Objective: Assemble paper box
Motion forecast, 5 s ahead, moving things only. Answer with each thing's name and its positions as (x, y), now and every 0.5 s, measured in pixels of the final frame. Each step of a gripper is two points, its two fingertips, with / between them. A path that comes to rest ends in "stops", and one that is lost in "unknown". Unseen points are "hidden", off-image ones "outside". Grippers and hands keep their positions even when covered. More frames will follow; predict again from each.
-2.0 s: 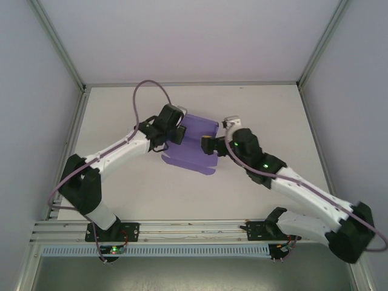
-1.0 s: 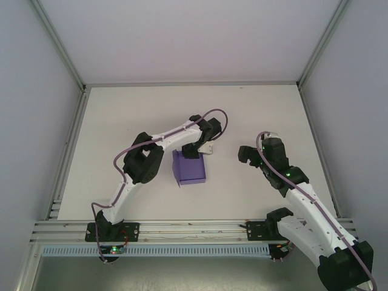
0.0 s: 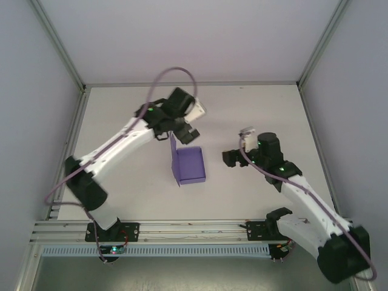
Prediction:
purple paper box: (189, 165) (189, 165) (176, 156) (193, 149) (191, 153) (191, 153) (192, 153) (190, 149) (191, 142) (191, 144) (191, 146)
robot's left gripper: (178, 114)/(192, 133) (120, 147)/(144, 146) (115, 150)/(139, 146) (114, 149)/(138, 144) (133, 145)/(155, 145) (155, 138)/(172, 149) (166, 139)/(172, 145) (169, 138)/(170, 139) (173, 130)/(174, 130) (175, 128)/(175, 128) (177, 136)/(177, 136)
robot's right gripper: (224, 151)/(242, 143) (189, 150)/(191, 137) (187, 148)/(188, 147) (209, 153)/(210, 153) (199, 153)/(217, 152) (208, 137)/(222, 122) (208, 134)/(210, 130) (207, 130)/(207, 130) (206, 127)/(206, 127) (204, 124)/(204, 124) (206, 134)/(206, 134)

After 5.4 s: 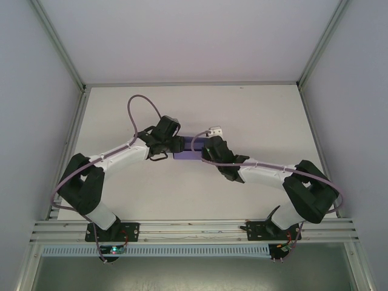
purple paper box: (190, 148) (188, 152) (186, 156) (185, 154) (184, 153) (184, 152) (184, 151) (187, 147) (192, 143) (202, 145) (204, 146)
robot's left gripper: (173, 144)/(182, 144) (161, 141)/(182, 141) (161, 151)/(180, 147) (164, 159)/(178, 155) (167, 156)/(177, 152) (172, 152)/(174, 150) (170, 153)/(172, 151) (170, 153)/(173, 150) (172, 132)/(189, 139) (188, 141)/(198, 162) (189, 141)/(195, 159)
robot's right gripper: (207, 142)/(207, 142) (205, 147)/(205, 147) (201, 150)/(202, 150) (201, 164)/(209, 160) (205, 163)/(225, 157) (203, 147)/(220, 146) (193, 145)/(205, 149) (190, 141)/(195, 144) (202, 136)/(206, 140) (215, 136)/(218, 142) (214, 139)/(216, 146)

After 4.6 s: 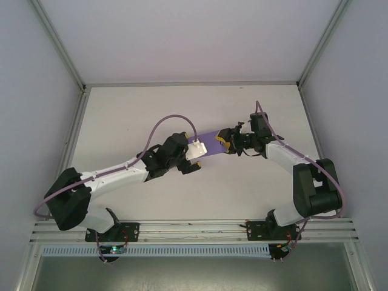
purple paper box: (204, 145) (204, 146) (202, 148) (197, 151) (197, 154) (200, 156) (200, 156) (199, 156) (199, 156) stops
robot's left gripper: (189, 140)/(199, 161) (189, 143)/(195, 158) (191, 146)/(195, 157) (184, 149)/(188, 157) (190, 155)/(193, 162) (191, 155)/(193, 162) (189, 154)/(192, 162) (188, 155)/(190, 163) (187, 154)/(190, 162) (179, 148)/(189, 166) (168, 143)/(181, 153)
robot's right gripper: (215, 137)/(217, 143) (214, 139)/(216, 146) (215, 133)/(220, 150) (235, 120)/(248, 124) (209, 141)/(223, 131) (216, 143)/(225, 137) (216, 141)/(217, 140) (215, 142)/(215, 142) stops

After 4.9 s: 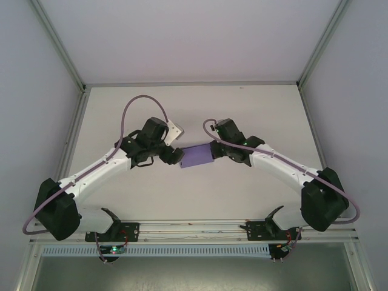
purple paper box: (196, 155) (195, 155) (194, 153) (192, 154) (192, 154) (191, 154) (190, 154) stops
robot's left gripper: (168, 141)/(182, 153) (174, 148)/(177, 150) (176, 145)/(176, 145) (177, 146)/(177, 146) (176, 146)/(176, 146) (174, 145)/(175, 145) (169, 147)/(177, 145) (158, 150)/(169, 156) (164, 146)/(170, 150) (166, 146)/(171, 149) (169, 147)/(169, 147)
robot's right gripper: (213, 144)/(214, 144) (212, 144)/(212, 144) (211, 146)/(211, 146) (210, 149)/(210, 149) (208, 150)/(208, 150) (207, 150)/(207, 150) (205, 150)/(206, 150) stops

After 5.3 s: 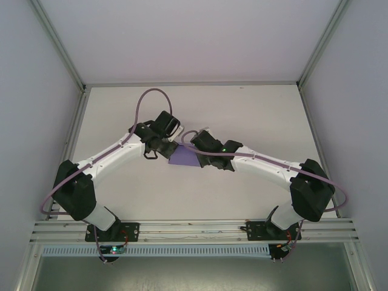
purple paper box: (187, 155) (188, 159) (190, 159) (192, 161) (194, 162) (195, 163) (195, 163) (195, 165) (195, 165) (202, 167) (203, 166)
robot's left gripper: (169, 147)/(169, 147) (170, 156)/(170, 156) (171, 158)/(171, 159) (172, 158)/(172, 158) (176, 160)/(176, 160) (176, 158)/(177, 158) (177, 159)/(177, 159) (179, 164)/(179, 164) (179, 166)/(180, 166) (184, 164)/(184, 164) (185, 163)/(185, 163)
robot's right gripper: (205, 151)/(206, 151) (205, 151)/(206, 151) (206, 153)/(212, 151) (206, 151)/(210, 149) (210, 151)/(210, 151) (209, 151)/(210, 151) (209, 150)/(209, 150) (209, 151)/(210, 151) (209, 151)/(210, 151) (208, 158)/(219, 156) (220, 147)/(233, 147)

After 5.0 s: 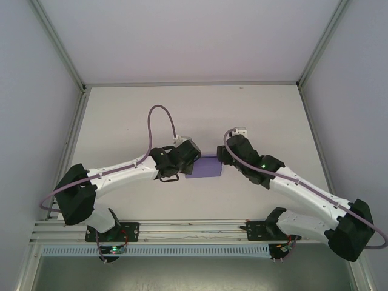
purple paper box: (203, 166) (204, 167) (206, 171) (207, 175) (206, 177) (206, 178) (208, 179) (210, 180) (210, 180) (212, 181) (210, 183)
robot's left gripper: (185, 163)/(185, 163) (186, 163)/(186, 163) (178, 169)/(190, 172) (174, 172)/(195, 179) (174, 170)/(196, 173) (177, 176)/(192, 176) (183, 177)/(197, 180) (185, 179)/(198, 182) (192, 184)/(196, 185) (195, 185)/(203, 188) (186, 174)/(203, 183)
robot's right gripper: (220, 147)/(233, 146) (219, 152)/(228, 152) (218, 153)/(226, 153) (217, 154)/(223, 155) (218, 157)/(223, 158) (217, 158)/(223, 159) (219, 158)/(223, 159) (219, 158)/(223, 159) (220, 159)/(223, 160) (222, 160)/(228, 161) (222, 162)/(232, 163)

